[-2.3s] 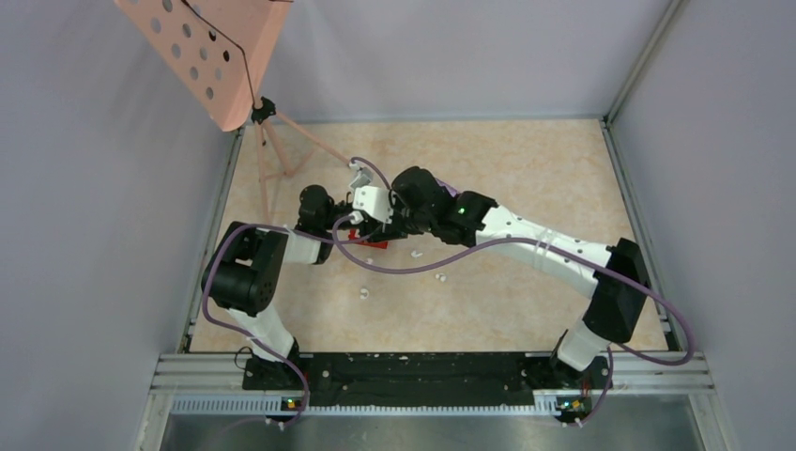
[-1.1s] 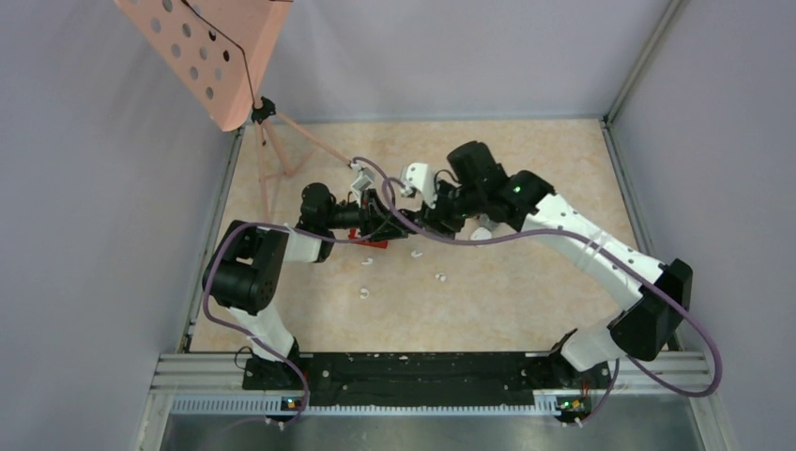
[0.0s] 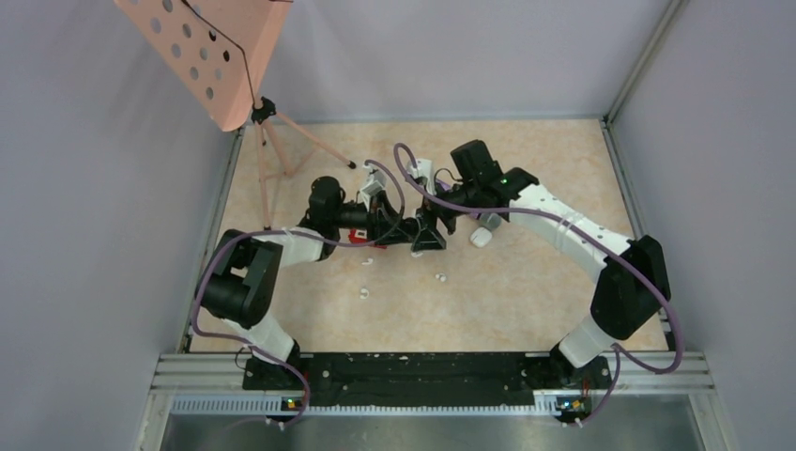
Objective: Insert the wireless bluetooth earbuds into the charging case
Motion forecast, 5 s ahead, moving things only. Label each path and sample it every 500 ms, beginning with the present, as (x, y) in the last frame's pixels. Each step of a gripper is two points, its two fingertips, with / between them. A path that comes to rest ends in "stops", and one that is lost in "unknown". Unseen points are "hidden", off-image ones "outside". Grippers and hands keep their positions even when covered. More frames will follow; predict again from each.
black charging case: (412, 228) (414, 216) (414, 214) (434, 224) (439, 226) stops
robot's left gripper: (415, 232)/(415, 238) (414, 226)/(415, 229) (410, 219)/(414, 219) (435, 235)/(440, 234) (424, 230)/(437, 229) (383, 220)/(397, 221) (373, 224)/(385, 224) (372, 220)/(383, 220) (373, 221)/(384, 220) (381, 225)/(390, 221) (401, 219)/(407, 214)
robot's right gripper: (411, 249)/(416, 223) (432, 233)/(442, 204) (452, 233)/(462, 211) (463, 226)/(475, 206) (464, 222)/(477, 201) (442, 213)/(448, 193) (425, 210)/(428, 190) (427, 220)/(428, 201) (428, 218)/(428, 208) (431, 216)/(433, 206) (428, 204)/(432, 193)

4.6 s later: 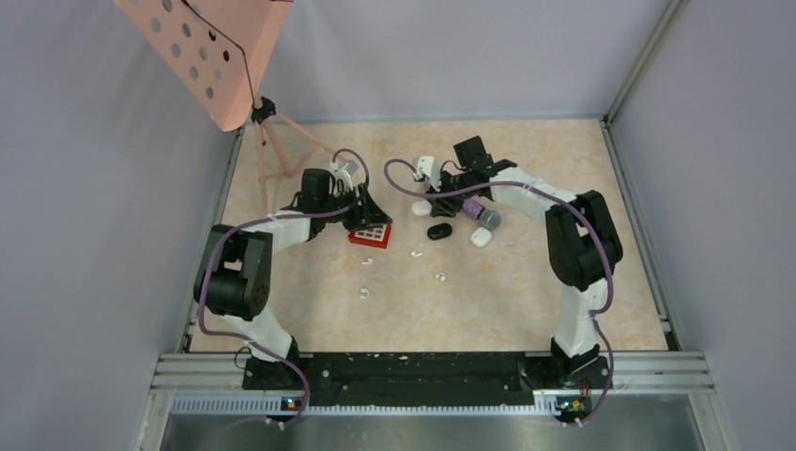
white charging case: (422, 207) (419, 203) (417, 201) (413, 202) (417, 210) (417, 220) (417, 228) stops
robot's left gripper: (382, 224)/(391, 220) (403, 217)/(408, 213) (411, 210)/(414, 207) (413, 209)/(414, 207) (416, 216)/(417, 217) (422, 232)/(422, 239) (421, 232)/(421, 239) (423, 234)/(423, 240) (426, 228)/(426, 237) stops
robot's right gripper: (431, 214)/(433, 203) (427, 205)/(430, 194) (422, 205)/(426, 194) (419, 209)/(422, 198) (426, 227)/(431, 206) (426, 228)/(428, 211) (426, 235)/(426, 221) (428, 236)/(428, 229) (427, 233)/(428, 226) (427, 235)/(428, 223) (427, 227)/(429, 216)

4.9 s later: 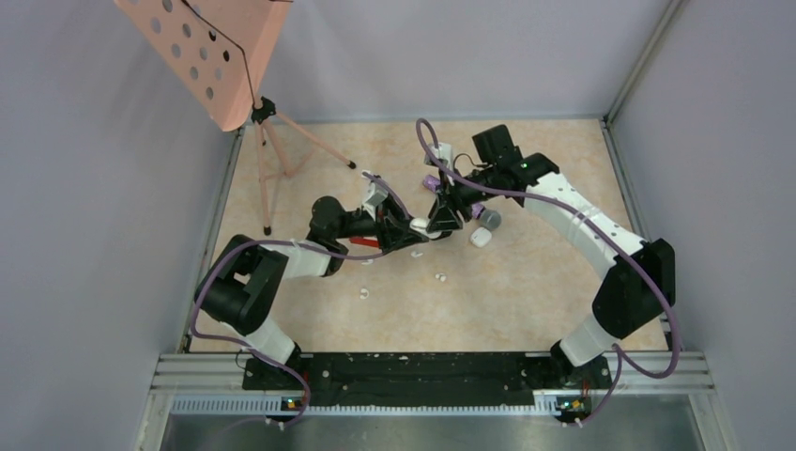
white charging case: (422, 227) (426, 231) (425, 229) (422, 227) (420, 228) (421, 230) (423, 230) (423, 229) (423, 230) (412, 223) (390, 206)
robot's left gripper: (429, 231)/(429, 238) (430, 234)/(430, 241) (429, 235)/(429, 241) (423, 229)/(423, 235) (423, 233)/(423, 239) (424, 236)/(424, 243) (425, 235)/(425, 241) (425, 234)/(425, 241) (426, 235)/(426, 241) (418, 231)/(419, 236) (390, 207)/(392, 212)
robot's right gripper: (427, 228)/(429, 217) (428, 223)/(430, 211) (440, 213)/(442, 197) (448, 240)/(451, 224) (433, 231)/(436, 216) (427, 227)/(428, 220) (429, 223)/(429, 220) (429, 222)/(429, 219) (427, 226)/(430, 213) (436, 218)/(439, 203) (442, 262)/(444, 255)

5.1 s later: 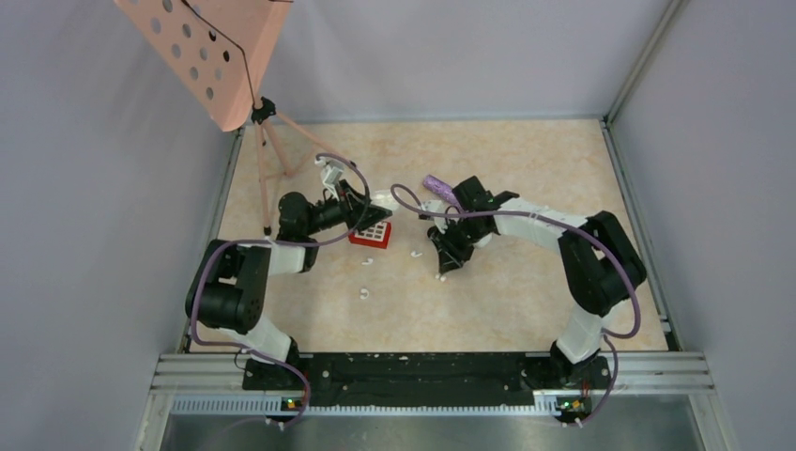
white charging case: (383, 201) (380, 197) (378, 197) (388, 204) (415, 222) stops
white earbud: (440, 277) (440, 278) (439, 279) (439, 247) hidden hidden hidden hidden hidden hidden hidden
robot's left gripper: (389, 206)/(391, 210) (384, 204)/(387, 208) (383, 204)/(386, 207) (389, 210)/(391, 214) (416, 228)/(416, 234) stops
robot's right gripper: (440, 271)/(443, 265) (439, 275)/(442, 270) (438, 276)/(439, 274) (439, 247)/(439, 246) (417, 206)/(417, 205) (411, 214)/(411, 213) (407, 218)/(407, 217) (405, 221)/(405, 220) (405, 221)/(405, 220) (405, 223)/(405, 219) (404, 228)/(405, 218)

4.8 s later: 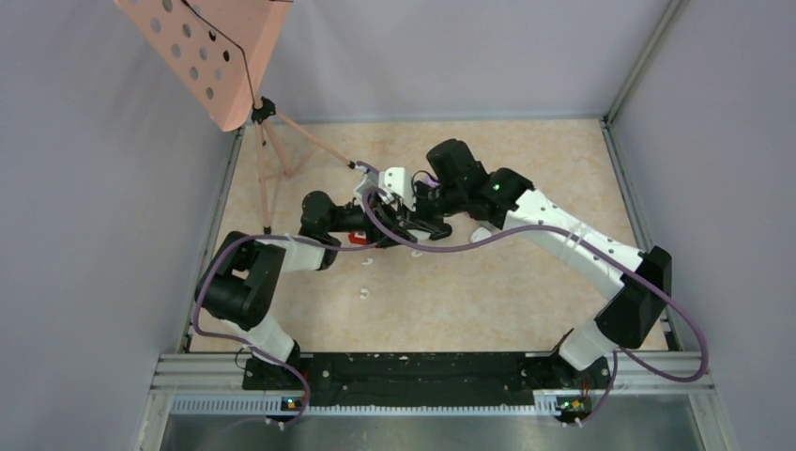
white charging case: (417, 230) (406, 216) (391, 198) (380, 193) (377, 192) (376, 192) stops
robot's left gripper: (418, 232)/(418, 238) (408, 221)/(408, 226) (395, 206)/(397, 210) (383, 201)/(385, 204) (379, 200)/(382, 202) (378, 200)/(381, 202) stops
robot's right gripper: (403, 226)/(404, 217) (428, 206)/(430, 194) (418, 272)/(417, 266) (390, 308)/(387, 304) (364, 290)/(362, 284) (368, 298)/(369, 292) (364, 302)/(367, 294) (360, 292)/(361, 289) (387, 286)/(387, 285) (378, 282)/(377, 274) (352, 276)/(352, 267)

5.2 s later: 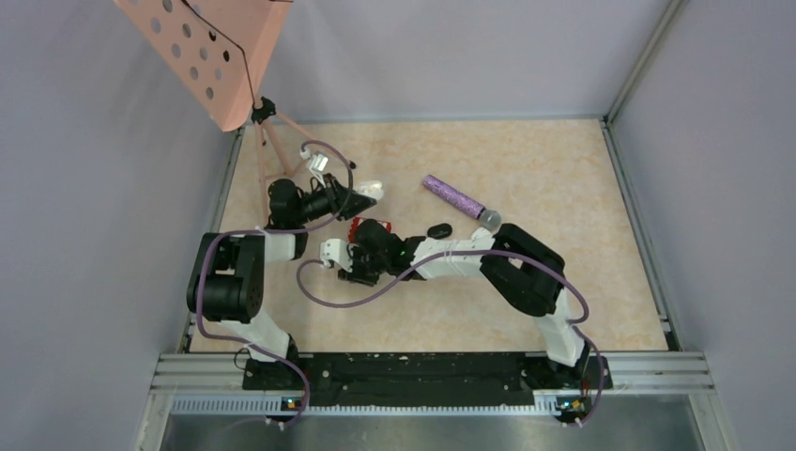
white charging case: (369, 189) (368, 189) (367, 188) (367, 188) (367, 188) (367, 188) (367, 189) (367, 189) (367, 189) (374, 192) (392, 202)
white earbud: hidden hidden hidden hidden (435, 284) (435, 284) (435, 284) (436, 285) (436, 286) (429, 269) (412, 225)
robot's left gripper: (372, 198)/(375, 200) (371, 197)/(374, 198) (371, 197)/(374, 198) (370, 196)/(373, 198) (370, 196)/(373, 198) (370, 196)/(373, 198) (370, 198)/(373, 200) (370, 198)/(373, 200) (370, 198)/(373, 200) (373, 196)/(376, 199) (399, 212)/(400, 217)
robot's right gripper: (350, 280)/(350, 270) (347, 274)/(347, 267) (369, 273)/(371, 268) (423, 270)/(426, 266) (418, 283)/(435, 270) (435, 273)/(434, 262) (433, 281)/(428, 272) (435, 283)/(431, 275) (439, 286)/(438, 283) (433, 265)/(433, 264) (413, 216)/(414, 215)

